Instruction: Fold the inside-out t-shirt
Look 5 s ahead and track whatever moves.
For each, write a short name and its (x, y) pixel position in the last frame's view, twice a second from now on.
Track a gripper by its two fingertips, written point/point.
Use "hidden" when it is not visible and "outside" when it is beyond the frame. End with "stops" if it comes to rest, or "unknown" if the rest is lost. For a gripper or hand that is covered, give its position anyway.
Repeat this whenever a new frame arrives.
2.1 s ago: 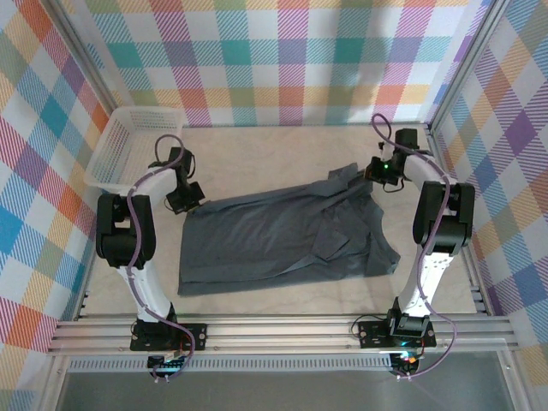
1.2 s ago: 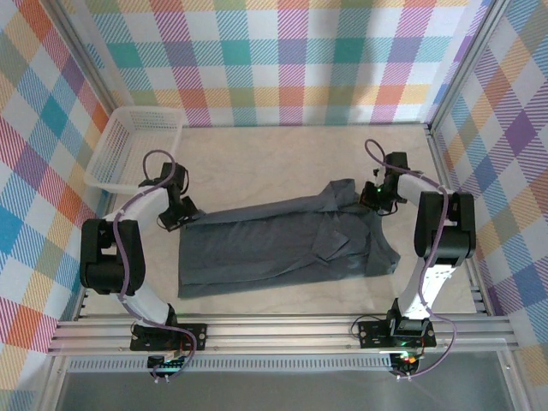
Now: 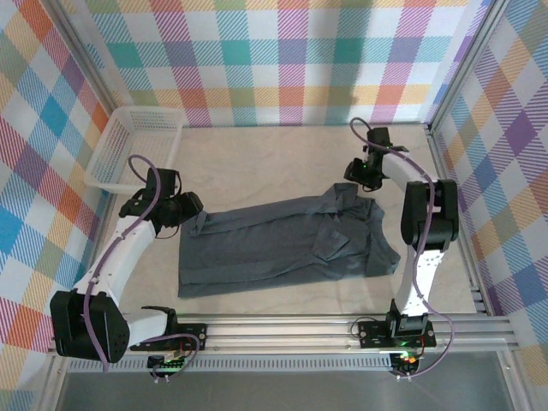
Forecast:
dark grey t-shirt: (289, 244) (288, 243) (288, 245) (288, 245) (295, 209) (252, 220) (252, 222) (252, 222) (251, 222) (253, 223) (255, 226)
robot's left gripper: (183, 213)/(196, 205) (188, 217)/(201, 210) (194, 219)/(205, 213) (231, 237)/(231, 237) (253, 180)/(253, 179) (262, 171)/(266, 170) (228, 183)/(241, 177) (215, 243)/(232, 235) (210, 285)/(229, 275) (224, 301)/(236, 293) (229, 302)/(236, 298)
robot's right gripper: (349, 177)/(361, 182) (360, 186)/(360, 186) (364, 221)/(379, 229) (361, 219)/(361, 219) (368, 211)/(368, 212) (286, 257)/(287, 257) (303, 244)/(322, 251) (300, 258)/(312, 262) (298, 272)/(299, 272) (308, 275)/(308, 275) (309, 275)/(309, 275)

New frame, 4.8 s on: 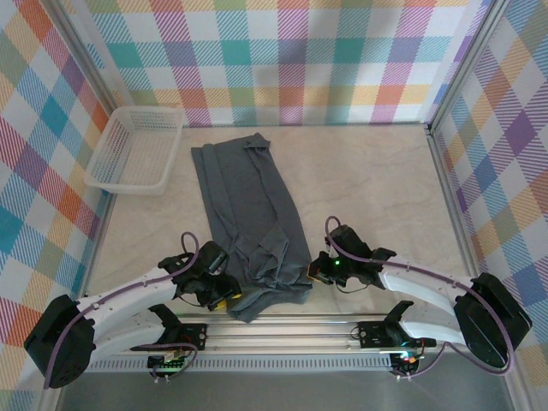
dark grey t-shirt: (253, 223) (258, 229) (259, 216) (254, 192) (251, 183) (255, 195) (264, 220) (277, 248) stops
robot's left gripper: (226, 302)/(238, 295) (235, 305)/(236, 305) (233, 268)/(234, 268) (208, 179)/(208, 179) (189, 171)/(205, 157) (211, 221)/(225, 211) (225, 241)/(225, 241) (220, 268)/(240, 258) (223, 233)/(241, 224) (233, 225)/(233, 225) (221, 197)/(233, 184)
robot's right gripper: (309, 275)/(309, 275) (315, 280)/(315, 280) (311, 251)/(311, 251) (285, 159)/(285, 159) (263, 137)/(283, 138) (288, 196)/(304, 197) (308, 213)/(308, 213) (319, 256)/(335, 262) (299, 223)/(312, 230) (303, 213)/(303, 213) (310, 174)/(323, 184)

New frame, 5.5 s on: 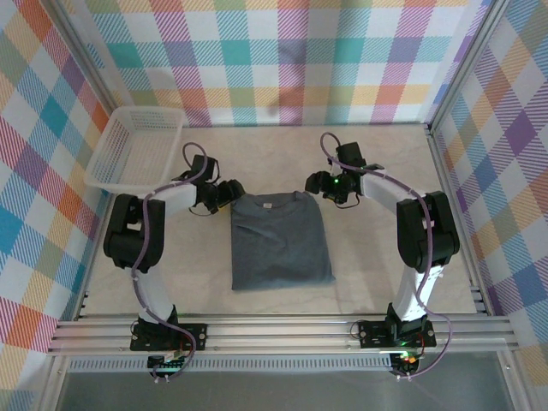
dark grey t-shirt: (279, 242) (279, 242) (279, 242) (276, 224) (272, 201) (272, 199) (270, 213) (276, 212) (279, 212) (283, 212) (363, 197)
robot's left gripper: (226, 204)/(241, 194) (238, 198)/(245, 194) (245, 196)/(246, 195) (245, 196)/(246, 195) (234, 155)/(235, 154) (240, 204)/(241, 203) (229, 195)/(230, 194) (240, 193)/(240, 192) (220, 177)/(236, 171) (238, 219)/(248, 214) (338, 196)/(346, 192)
robot's right gripper: (308, 189)/(323, 195) (307, 193)/(322, 200) (302, 194)/(317, 201) (298, 197)/(301, 198) (298, 157)/(299, 158) (299, 204)/(300, 205) (298, 197)/(298, 197) (310, 199)/(312, 199) (309, 185)/(323, 187) (301, 207)/(315, 210) (376, 185)/(389, 206)

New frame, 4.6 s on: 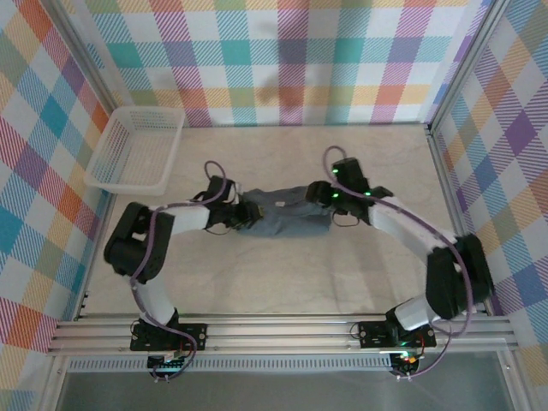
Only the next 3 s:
dark grey t-shirt: (283, 212) (383, 193) (392, 188) (395, 164) (396, 134) stops
robot's left gripper: (253, 219)/(260, 215) (352, 193)/(363, 189) (279, 187)/(299, 183) (249, 217)/(272, 216) (216, 201)/(247, 202) (162, 219)/(193, 214) (173, 208)/(202, 206)
robot's right gripper: (310, 194)/(325, 200) (388, 188)/(399, 211) (386, 205)/(394, 222) (388, 165)/(395, 177) (390, 143)/(401, 158) (366, 208)/(395, 213) (364, 198)/(392, 200)

